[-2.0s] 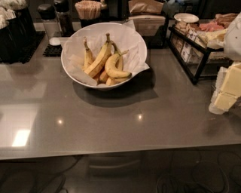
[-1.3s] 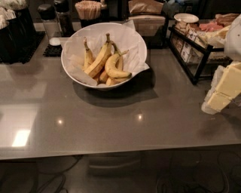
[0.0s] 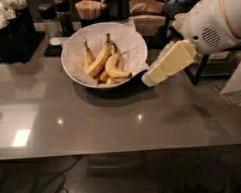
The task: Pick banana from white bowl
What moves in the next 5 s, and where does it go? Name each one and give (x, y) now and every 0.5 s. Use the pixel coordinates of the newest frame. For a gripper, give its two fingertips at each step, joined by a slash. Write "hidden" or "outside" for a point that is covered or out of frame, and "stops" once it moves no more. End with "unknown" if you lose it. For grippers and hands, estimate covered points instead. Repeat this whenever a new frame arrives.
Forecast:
yellow two-finger gripper: (147, 84)/(146, 77) (120, 83)/(121, 76) (118, 81)/(119, 75) (107, 72)/(109, 66) (107, 72)/(109, 66) (99, 74)/(102, 67) (95, 75)/(98, 69) (93, 75)/(97, 69) (93, 75)/(96, 69) (95, 75)/(100, 67) (99, 71)/(107, 60)

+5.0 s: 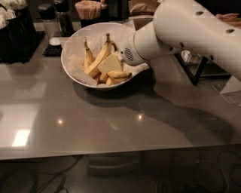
curved yellow banana: (114, 66) (114, 66) (114, 66) (114, 66) (114, 66) (114, 66) (115, 66) (115, 66) (115, 66) (117, 59) (119, 51)
yellow two-finger gripper: (99, 71)/(107, 60) (98, 72)/(105, 61) (96, 73)/(104, 62) (96, 74)/(104, 63) (100, 76)/(107, 64) (103, 78)/(109, 66) (107, 78)/(111, 66) (108, 78)/(112, 67) (108, 78)/(112, 68) (111, 70)/(114, 61) (114, 62)/(117, 54)

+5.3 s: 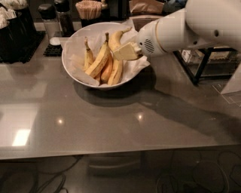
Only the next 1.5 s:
curved yellow banana: (120, 46) (136, 52) (152, 57) (163, 61)
yellow two-finger gripper: (115, 56)/(118, 49) (132, 59)/(134, 52) (149, 63)/(151, 55) (160, 65)/(162, 58)

